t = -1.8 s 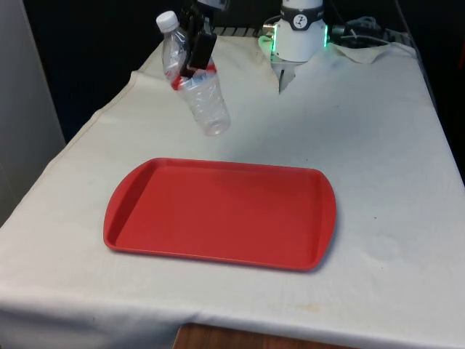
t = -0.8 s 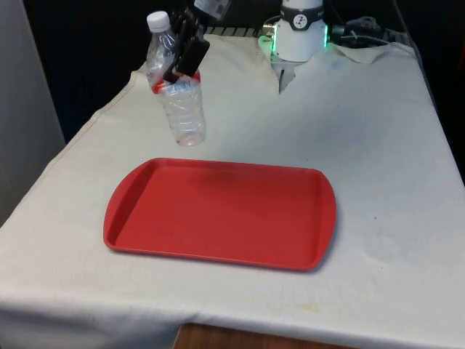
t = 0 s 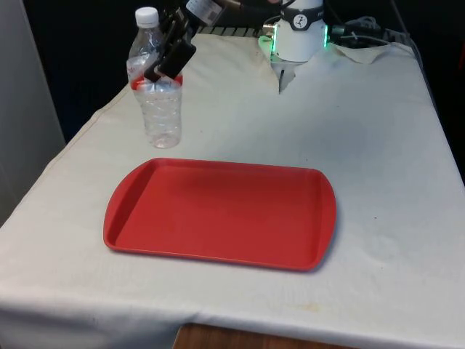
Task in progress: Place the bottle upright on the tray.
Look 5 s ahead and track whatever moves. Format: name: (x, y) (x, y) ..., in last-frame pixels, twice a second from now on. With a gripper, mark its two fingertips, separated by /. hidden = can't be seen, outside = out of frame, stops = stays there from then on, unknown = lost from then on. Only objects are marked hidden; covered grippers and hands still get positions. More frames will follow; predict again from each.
clear plastic bottle with white cap: (156, 81) (153, 81) (158, 84) (169, 100) (179, 115) (184, 129) (187, 142) (187, 146) (190, 148) (193, 147) (197, 149)
black two-finger gripper: (150, 78)/(155, 65) (146, 76)/(152, 64) (151, 80)/(157, 68) (163, 96)/(168, 83) (174, 112)/(178, 98) (179, 125)/(182, 111) (181, 137)/(185, 122) (180, 141)/(185, 127) (182, 143)/(187, 129) (185, 143)/(190, 128) (190, 146)/(195, 130)

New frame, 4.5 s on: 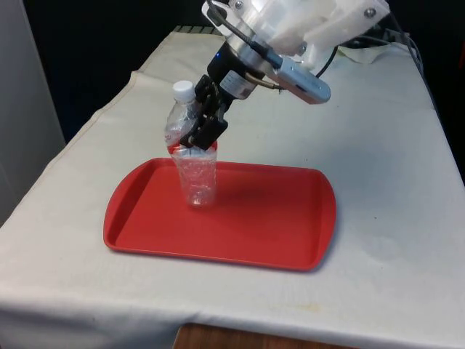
clear plastic bottle with white cap: (193, 147) (197, 149) (200, 152) (199, 152) (197, 151) (197, 151) (198, 152) (199, 154) stops
black two-finger gripper: (185, 143)/(190, 128) (190, 146)/(195, 130) (193, 149)/(198, 133) (192, 148)/(197, 132) (191, 148)/(195, 132) (190, 148)/(195, 132) (190, 148)/(195, 132) (191, 150)/(196, 134) (192, 153)/(197, 136) stops

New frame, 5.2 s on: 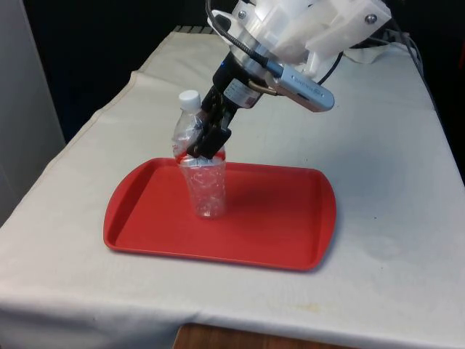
black two-finger gripper: (193, 154)/(197, 137) (193, 154)/(197, 137) (193, 154)/(197, 137) (193, 156)/(197, 136) (193, 160)/(197, 133) (193, 163)/(197, 131) (193, 163)/(197, 131) (203, 151)/(207, 121) (222, 144)/(223, 113) (226, 127)/(227, 96) (224, 108)/(227, 78)

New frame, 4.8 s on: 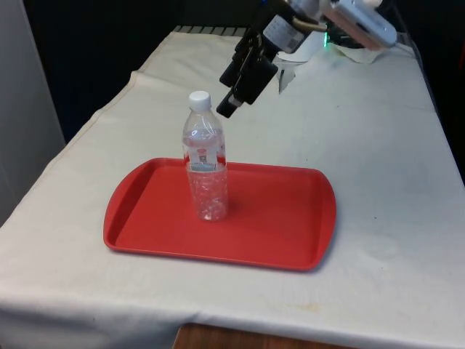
black two-finger gripper: (224, 113)/(226, 83) (225, 100)/(228, 70) (232, 105)/(235, 76) (233, 100)/(238, 74) (235, 95)/(244, 71) (239, 93)/(246, 68) (233, 81)/(245, 60) (228, 69)/(243, 52) (222, 57)/(241, 44) (220, 55)/(240, 40) (222, 49)/(240, 34)

